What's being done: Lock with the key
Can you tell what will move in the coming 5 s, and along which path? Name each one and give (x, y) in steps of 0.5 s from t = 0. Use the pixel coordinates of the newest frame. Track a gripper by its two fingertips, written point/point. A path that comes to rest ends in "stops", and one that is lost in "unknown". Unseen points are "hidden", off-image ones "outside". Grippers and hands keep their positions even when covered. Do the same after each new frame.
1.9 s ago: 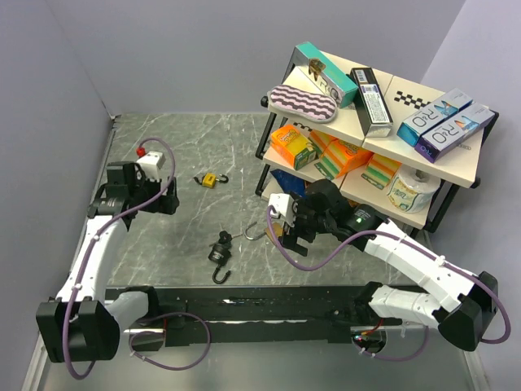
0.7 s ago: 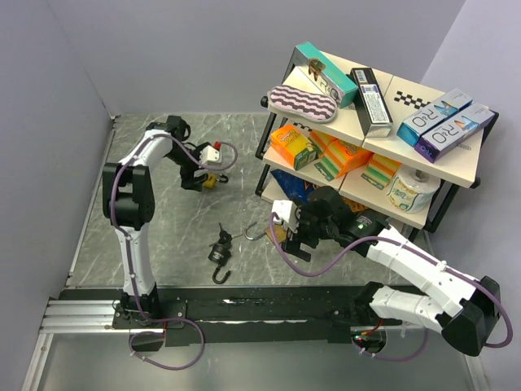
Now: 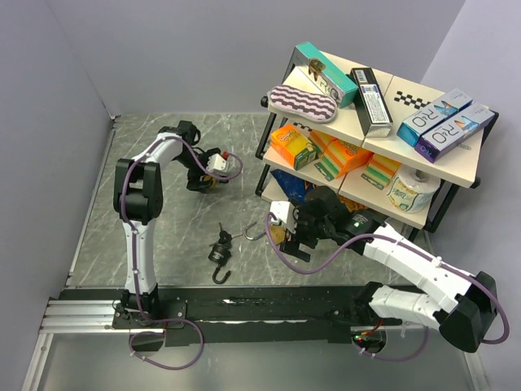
yellow padlock: (211, 180) hidden (196, 169) (168, 152) (167, 161) (169, 163) hidden hidden hidden (192, 165) (218, 188)
small key on ring: hidden hidden hidden (172, 165) (178, 173) hidden hidden hidden hidden hidden (246, 205)
robot's left gripper: (213, 172)/(207, 193) (213, 181)/(210, 191) (198, 171)/(204, 179) (166, 148)/(175, 142) (166, 162)/(169, 149) (171, 165)/(173, 151) (174, 164)/(175, 151) (176, 164)/(176, 151) (174, 170)/(175, 147) (161, 171)/(167, 146) (180, 165)/(193, 179)
robot's right gripper: (287, 253)/(292, 224) (287, 253)/(292, 225) (270, 230)/(280, 203) (235, 176)/(256, 158) (194, 167)/(216, 153) (173, 174)/(198, 159) (168, 168)/(188, 156) (171, 162)/(180, 156) (171, 162)/(180, 156) (189, 169)/(196, 164) (224, 192)/(226, 183)

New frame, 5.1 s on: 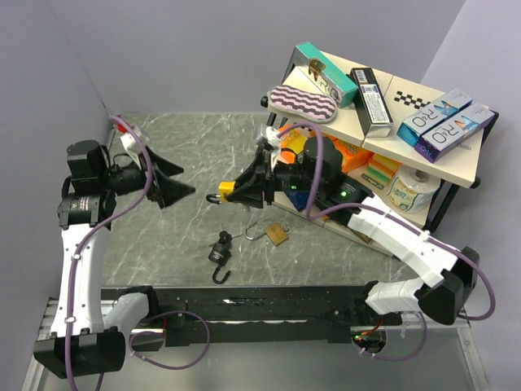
yellow padlock: (223, 193) (225, 204) (226, 204) (230, 201) (232, 207) (235, 210) (235, 211) (238, 214) (240, 218) (241, 224) (241, 227)
small key on ring: (246, 205) hidden (247, 218) (247, 196) (248, 206) (251, 210) hidden (256, 228) (257, 231) (257, 234) (258, 235)
robot's left gripper: (183, 170)/(195, 188) (209, 202)/(211, 225) (219, 208)/(220, 216) (221, 212)/(221, 213) (221, 214)/(221, 215) (224, 217)/(224, 218) (227, 218)/(227, 218) (235, 221)/(235, 222) (235, 226)/(235, 227) (234, 231)/(234, 231) (234, 231)/(234, 231)
robot's right gripper: (227, 196)/(228, 186) (230, 208)/(230, 197) (230, 209)/(229, 199) (231, 210)/(233, 186) (242, 213)/(243, 185) (240, 224)/(238, 203) (239, 221)/(238, 211) (239, 224)/(238, 214) (242, 229)/(240, 219) (251, 226)/(249, 212) (254, 227)/(253, 223)

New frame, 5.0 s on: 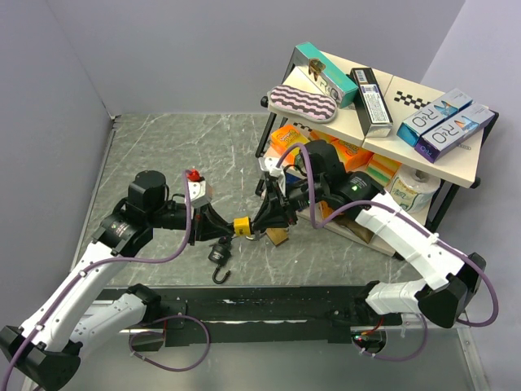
yellow padlock: (241, 226) (238, 230) (218, 214) (177, 175) (152, 165) (151, 169) (152, 169) (163, 178) (212, 211) (248, 242) (256, 243)
small key on ring: (258, 235) (270, 229) (264, 222) (243, 209) hidden hidden hidden (208, 181) stops
robot's left gripper: (234, 231)/(234, 231) (230, 232)/(231, 233) (217, 226)/(218, 226) (169, 181)/(169, 181) (149, 175)/(149, 175) (151, 179)/(151, 179) (152, 180)/(152, 180) (157, 185)/(157, 185) (205, 218)/(205, 218) (239, 245)/(239, 245) (247, 245)/(247, 245)
robot's right gripper: (254, 227)/(253, 223) (263, 222)/(263, 222) (274, 215)/(274, 215) (231, 191)/(231, 191) (204, 178)/(204, 178) (207, 175)/(207, 175) (206, 188)/(210, 172) (206, 205)/(210, 179) (254, 251)/(253, 220) (282, 250)/(283, 233) (279, 257)/(278, 249)

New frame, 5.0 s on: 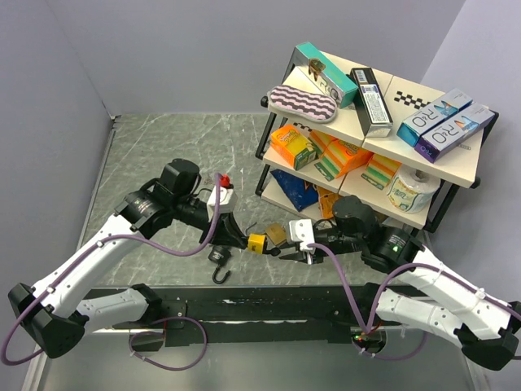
yellow padlock: (256, 243) (257, 244) (257, 244) (259, 244) (261, 249) (261, 259) (260, 258) (256, 250) (253, 245) (251, 240) (244, 216)
robot's left gripper: (247, 245)/(247, 245) (248, 245)/(248, 246) (249, 246)/(249, 247) (249, 246)/(249, 247) (252, 250)/(252, 250) (252, 261)/(252, 262) (252, 262)/(251, 262) (245, 247)/(245, 248) (243, 247)/(243, 247) (243, 243)/(243, 243) (215, 190)/(228, 205)
robot's right gripper: (279, 257)/(278, 249) (274, 255)/(273, 249) (269, 255)/(269, 249) (269, 252)/(269, 247) (270, 257)/(270, 252) (271, 266)/(271, 266) (268, 267)/(268, 267) (268, 256)/(269, 236) (258, 256)/(256, 233) (251, 246)/(250, 238) (250, 217)/(252, 208)

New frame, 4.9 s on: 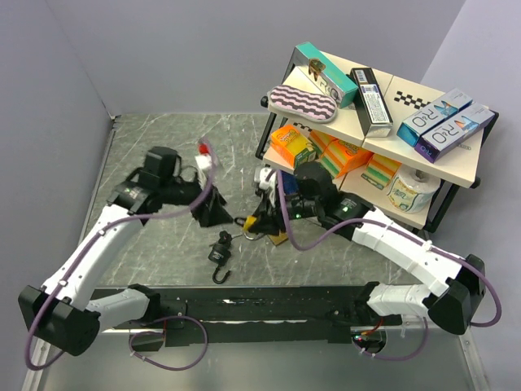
yellow padlock: (248, 223) (229, 191) hidden (197, 176) (184, 181) (182, 184) (187, 183) stops
robot's left gripper: (226, 204)/(233, 220) (206, 170)/(222, 167) (212, 174)/(221, 166) (207, 175)/(213, 169) (179, 179)/(189, 176) (179, 186)/(189, 183) (183, 183)/(193, 181) (176, 173)/(199, 170) (136, 151)/(162, 145) (150, 175)/(171, 167) (155, 181)/(175, 172)
robot's right gripper: (249, 228)/(250, 219) (226, 183)/(231, 176) (210, 175)/(217, 168) (204, 180)/(220, 165) (231, 212)/(245, 184) (244, 216)/(257, 189) (244, 221)/(256, 195) (246, 229)/(254, 201) (246, 243)/(239, 214) (228, 263)/(210, 240) (230, 266)/(210, 248)

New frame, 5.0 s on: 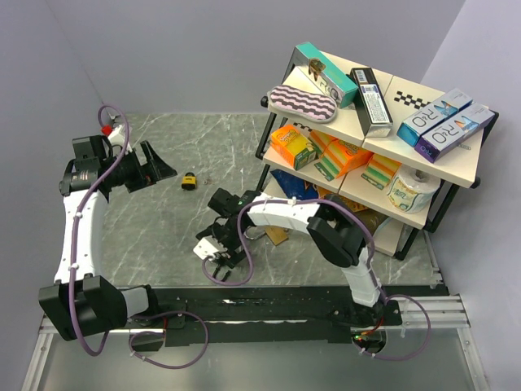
black padlock with keys: (220, 257) (220, 257) (219, 259) (211, 252) (219, 236) (227, 218) hidden hidden hidden hidden hidden
robot's left gripper: (155, 181)/(175, 172) (157, 180)/(176, 172) (158, 178)/(177, 170) (161, 181)/(179, 172) (170, 187)/(183, 178) (183, 206)/(191, 208) (206, 217)/(209, 225) (214, 219)/(216, 224) (217, 222)/(219, 226) (219, 225)/(219, 226) (216, 222)/(217, 222)
robot's right gripper: (230, 266)/(210, 248) (229, 266)/(210, 251) (227, 264)/(214, 254) (219, 259)/(210, 244) (220, 235)/(215, 216) (236, 215)/(233, 194) (232, 212)/(229, 191) (232, 212)/(229, 191) (232, 213)/(228, 192) (233, 213)/(229, 193) (237, 224)/(233, 192)

